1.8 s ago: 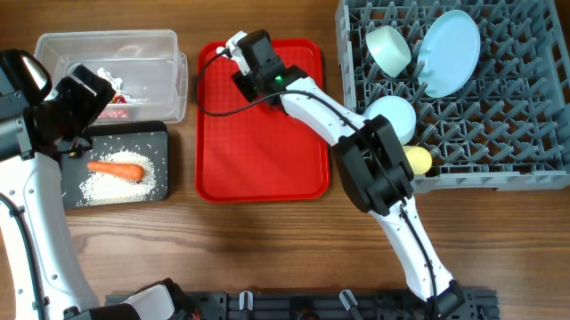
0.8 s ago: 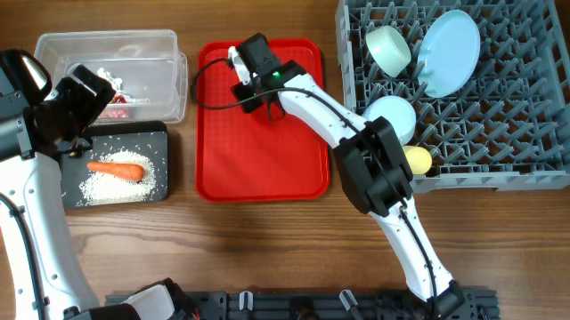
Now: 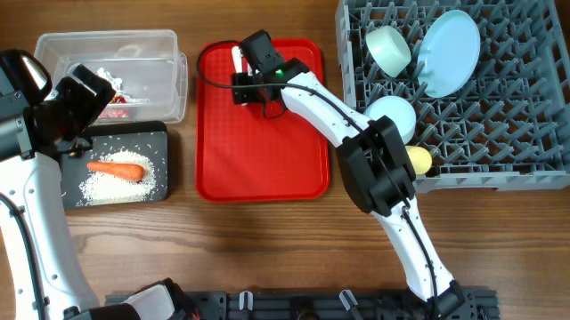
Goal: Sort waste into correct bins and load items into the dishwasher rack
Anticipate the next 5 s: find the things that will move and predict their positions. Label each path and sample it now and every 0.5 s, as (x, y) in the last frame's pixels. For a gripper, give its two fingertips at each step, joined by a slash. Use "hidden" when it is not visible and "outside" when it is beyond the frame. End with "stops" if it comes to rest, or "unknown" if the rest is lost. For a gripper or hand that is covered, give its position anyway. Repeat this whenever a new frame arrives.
white plastic spoon: (240, 76) (239, 76) (236, 75) (238, 76) (253, 79) (313, 28) hidden hidden (456, 125) stops
robot's right gripper: (237, 90)/(260, 88) (238, 87)/(255, 86) (240, 91)/(247, 90) (237, 92)/(238, 92) (252, 100)/(253, 100) (348, 45)/(349, 45) (485, 80)/(485, 81) (458, 94)/(459, 95) (450, 108)/(451, 126) (450, 93)/(457, 130) (421, 78)/(469, 93)

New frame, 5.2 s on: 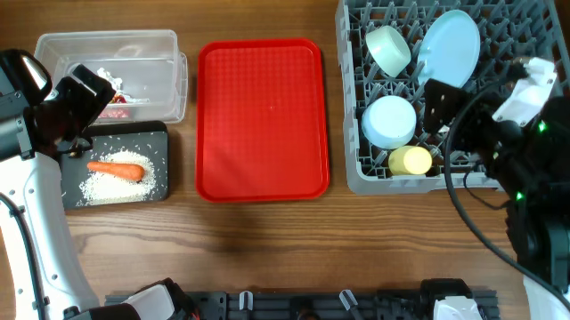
robot's left gripper: (78, 122)/(108, 84) (78, 123)/(108, 84) (78, 123)/(109, 84) (78, 123)/(109, 84) (78, 123)/(109, 84) (78, 122)/(109, 84) (98, 104)/(148, 80) (115, 159)/(158, 145) (122, 166)/(164, 155) (132, 174)/(172, 162) (132, 174)/(172, 162)
robot's right gripper: (419, 98)/(470, 107) (422, 103)/(484, 95) (408, 147)/(464, 139) (398, 171)/(448, 164) stops

